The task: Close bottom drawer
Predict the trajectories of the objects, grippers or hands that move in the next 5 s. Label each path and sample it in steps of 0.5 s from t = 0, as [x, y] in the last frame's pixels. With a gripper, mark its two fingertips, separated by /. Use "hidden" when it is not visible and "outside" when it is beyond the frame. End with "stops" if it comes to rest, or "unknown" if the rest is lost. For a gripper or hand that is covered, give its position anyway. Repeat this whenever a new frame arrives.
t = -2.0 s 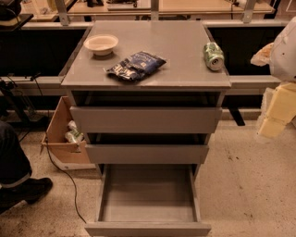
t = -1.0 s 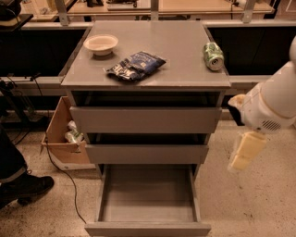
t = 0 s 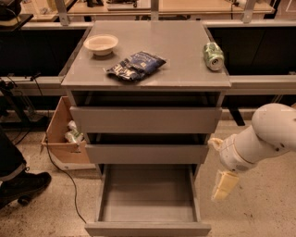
grey drawer: [148, 198] [148, 198] [148, 198] [148, 198] [148, 198] [148, 198] [148, 198] [148, 196] [148, 190] [148, 184] [148, 181]
robot gripper: [209, 142]/[215, 200] [207, 154]/[208, 208] [202, 172]/[200, 221] [195, 185]/[194, 229] [188, 192]/[188, 233] [181, 199]/[182, 235] [177, 200]/[178, 235] [173, 200]/[173, 230] [172, 200]/[172, 220] [171, 200]/[171, 211] [172, 192]/[172, 207]

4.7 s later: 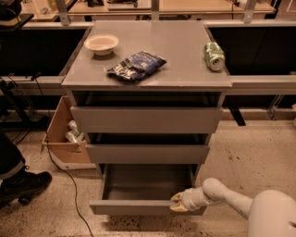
robot gripper: [171, 200]/[171, 207] [173, 189]/[173, 208] [174, 177]/[176, 208] [176, 175]/[177, 207] [177, 193]/[178, 208] [178, 206]/[178, 209] [178, 208]/[178, 211] [178, 211]/[178, 213] [176, 212]/[176, 215] [174, 210]/[174, 212] [171, 206]/[171, 208]

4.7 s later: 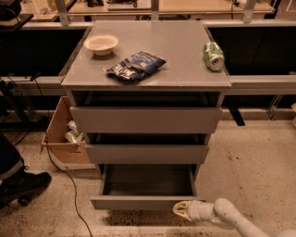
grey drawer: [148, 178] [148, 175] [148, 171] [148, 168] [148, 168] [148, 166] [148, 164] [148, 163] [148, 161] stops
robot gripper: [173, 209]/[173, 211] [170, 204]/[170, 206] [166, 199]/[166, 202] [162, 195]/[162, 198] [159, 193]/[159, 194] [157, 190]/[157, 192] [154, 187]/[154, 190] [145, 186]/[145, 188] [142, 184]/[142, 185] [143, 181]/[143, 182] [154, 178]/[154, 180]

